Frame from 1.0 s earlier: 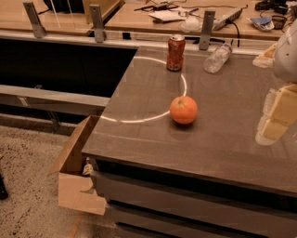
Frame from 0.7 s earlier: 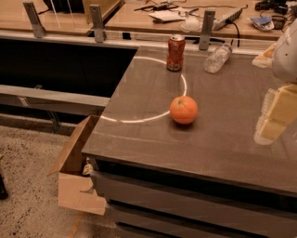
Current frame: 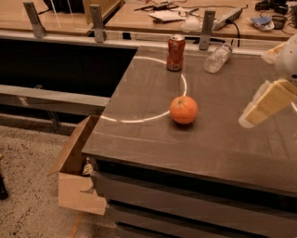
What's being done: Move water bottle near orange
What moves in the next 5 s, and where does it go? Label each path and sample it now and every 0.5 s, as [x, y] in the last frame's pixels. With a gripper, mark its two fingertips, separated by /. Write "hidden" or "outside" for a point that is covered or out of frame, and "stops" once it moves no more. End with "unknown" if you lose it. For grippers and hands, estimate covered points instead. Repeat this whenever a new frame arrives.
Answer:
robot gripper: [243, 123]/[263, 56] [235, 106]/[271, 50] [225, 89]/[273, 42] [223, 83]/[275, 38] [221, 80]/[279, 38] [220, 73]/[279, 36] [219, 70]/[277, 41] [215, 73]/[271, 51] [212, 76]/[265, 60] [204, 74]/[255, 60] [196, 72]/[245, 59]

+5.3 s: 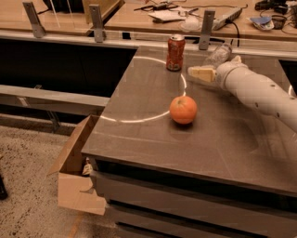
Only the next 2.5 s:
clear plastic water bottle: [218, 58] [217, 58] [219, 56] [215, 51] stops
robot gripper: [190, 71]/[238, 58] [186, 68]/[234, 57] [190, 66]/[230, 56] [202, 63]/[221, 59] [207, 61]/[217, 58] [209, 59]/[217, 57]

